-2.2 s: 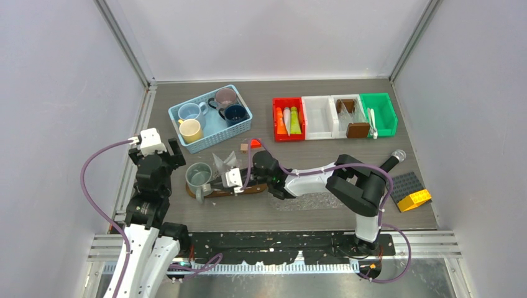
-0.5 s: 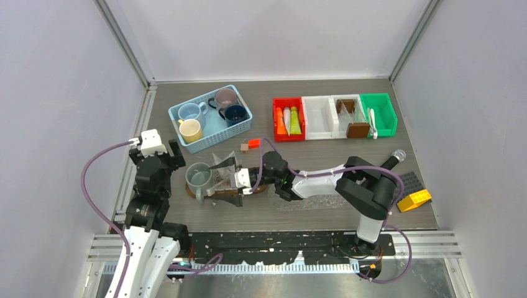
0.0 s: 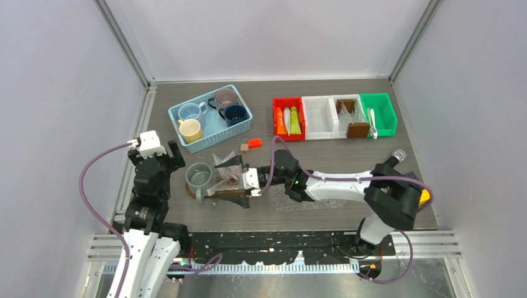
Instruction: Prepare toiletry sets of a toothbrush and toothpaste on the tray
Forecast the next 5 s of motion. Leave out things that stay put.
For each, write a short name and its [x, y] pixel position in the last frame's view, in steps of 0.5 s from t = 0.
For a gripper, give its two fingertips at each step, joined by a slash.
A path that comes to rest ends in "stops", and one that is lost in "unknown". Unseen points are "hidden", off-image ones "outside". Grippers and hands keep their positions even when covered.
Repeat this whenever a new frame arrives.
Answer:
light blue mug: [191, 113] [191, 113] [191, 113] [191, 113] [191, 113] [192, 112] [198, 106] [217, 102] [257, 113] [286, 144] [292, 155]
robot's left gripper: [151, 152]/[175, 146] [154, 151]/[178, 146] [168, 137]/[192, 134] [186, 113]/[201, 110] [198, 113]/[205, 112] [202, 113]/[202, 113] [206, 107]/[207, 108] [221, 99]/[222, 99] [255, 117]/[255, 117] [282, 147]/[282, 148] [289, 157]/[289, 158]
robot's right gripper: [219, 196]/[214, 168] [236, 157]/[250, 131] [287, 136]/[312, 128] [298, 143]/[324, 136] [303, 144]/[329, 138] [304, 146]/[329, 139] [305, 144]/[331, 138] [303, 137]/[329, 131] [316, 122]/[344, 120] [310, 119]/[335, 118] [298, 129]/[315, 128]

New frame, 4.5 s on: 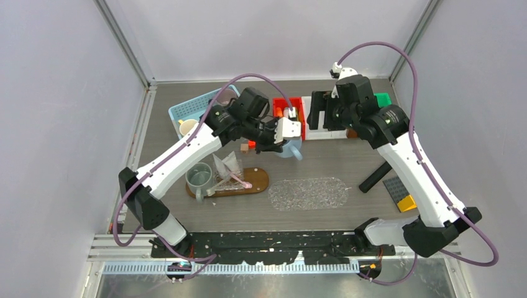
light blue mug: [289, 147] [292, 156] [293, 163] [290, 167] [289, 160] [282, 153] [267, 163] [259, 171] [258, 175] stops
robot's left gripper: [283, 149]/[283, 150] [289, 158]/[289, 159] [290, 164]/[290, 165] [288, 166]/[288, 167] [289, 144]/[286, 166] [255, 115]/[267, 144] [175, 105]/[205, 111] [157, 112]/[188, 112] stops
robot's right gripper: [309, 120]/[333, 119] [297, 130]/[313, 129] [295, 139]/[306, 138] [299, 146]/[301, 146] [302, 142]/[303, 142] [295, 145]/[296, 145] [279, 155]/[280, 155] [272, 163]/[272, 163] [269, 168]/[270, 168] stops

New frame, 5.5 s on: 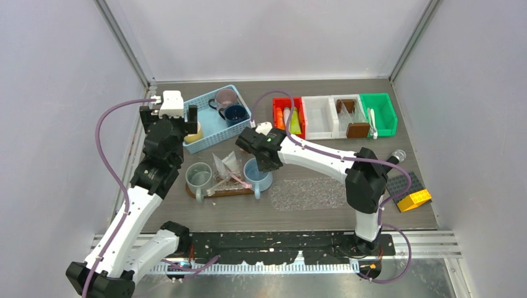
yellow mug: [190, 130] [190, 130] [190, 130] [190, 130] [190, 130] [190, 130] [190, 131] [206, 123] [237, 109] [277, 136] [292, 157]
robot's left gripper: [155, 111]/[186, 111] [155, 111]/[186, 111] [155, 112]/[187, 111] [162, 109]/[192, 110] [174, 114]/[197, 113] [187, 127]/[201, 124] [198, 124]/[198, 124] [198, 112]/[200, 112] [243, 106]/[244, 107] [281, 144]/[281, 145] [285, 168]/[285, 169]
robot's right gripper: [269, 169]/[271, 169] [267, 170]/[270, 169] [260, 166]/[274, 163] [285, 144]/[308, 144] [311, 142]/[335, 144] [317, 143]/[341, 145] [319, 142]/[343, 144] [322, 140]/[346, 143] [330, 138]/[355, 141] [341, 142]/[366, 143] [322, 141]/[347, 135]

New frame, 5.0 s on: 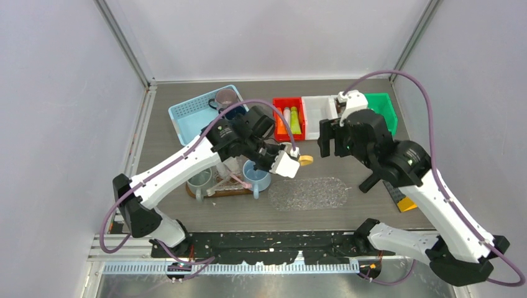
yellow mug: [294, 159] [299, 165] [302, 169] [301, 172] [300, 172] [295, 174] [287, 179] [281, 185] [279, 187] stops
robot's left gripper: [285, 170]/[285, 172] [290, 179]/[289, 181] [291, 182]/[291, 183] [288, 184]/[287, 185] [296, 156]/[282, 183] [259, 117]/[267, 146] [185, 107]/[213, 115] [173, 109]/[202, 112] stops
robot's right gripper: [320, 141]/[344, 135] [303, 155]/[320, 146] [294, 161]/[306, 154] [300, 163]/[300, 163] [305, 157]/[305, 157] [308, 163]/[308, 163] [297, 175]/[297, 175] [292, 181]/[293, 181] [291, 184]/[292, 184] stops

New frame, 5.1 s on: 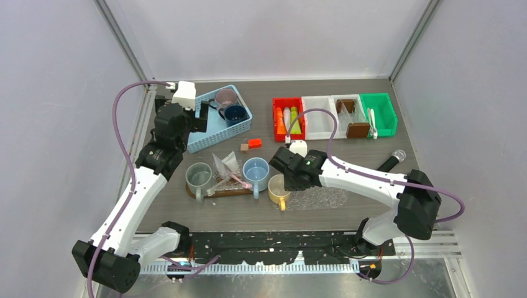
dark blue mug: [234, 114] [234, 114] [234, 114] [234, 114] [234, 114] [234, 114] [234, 114] [234, 114] [235, 114] [228, 119] [224, 121]
robot's left gripper: [171, 109]/[200, 112] [171, 109]/[200, 112] [171, 109]/[199, 112] [171, 109]/[199, 112] [174, 110]/[202, 113] [195, 100]/[217, 105] [221, 106]/[228, 108] [225, 109]/[231, 111] [228, 109]/[228, 109] [217, 115]/[218, 116] [214, 111]/[223, 115]
robot's right gripper: [290, 187]/[293, 187] [292, 187]/[294, 186] [294, 187]/[295, 187] [296, 188]/[297, 188] [293, 183]/[304, 183] [302, 158]/[322, 158] [306, 152]/[329, 152] stops

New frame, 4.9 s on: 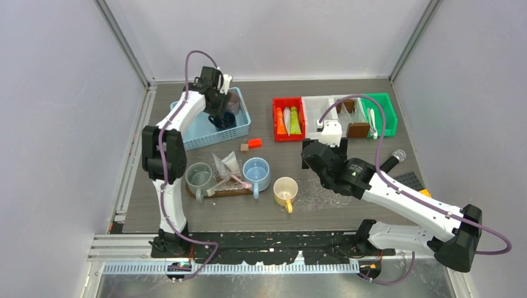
dark blue mug: [224, 121] [224, 121] [223, 121] [223, 121] [224, 120] [225, 112] [232, 103] [257, 119] [265, 123] [268, 128] hidden
robot's left gripper: [213, 113]/[222, 116] [223, 102]/[229, 107] [223, 110]/[228, 116] [220, 110]/[226, 117] [222, 118]/[224, 120] [221, 105]/[222, 106] [218, 101]/[220, 100] [244, 121]/[246, 121] [255, 122]/[257, 122] [261, 128]/[263, 127] [258, 120]/[275, 115]
robot's right gripper: [309, 154]/[332, 153] [308, 154]/[331, 153] [306, 155]/[328, 152] [305, 155]/[328, 153] [304, 156]/[327, 153] [295, 148]/[322, 147] [290, 136]/[317, 136] [282, 125]/[306, 127] [273, 121]/[296, 123] [283, 123]/[287, 123] [294, 124]/[294, 124]

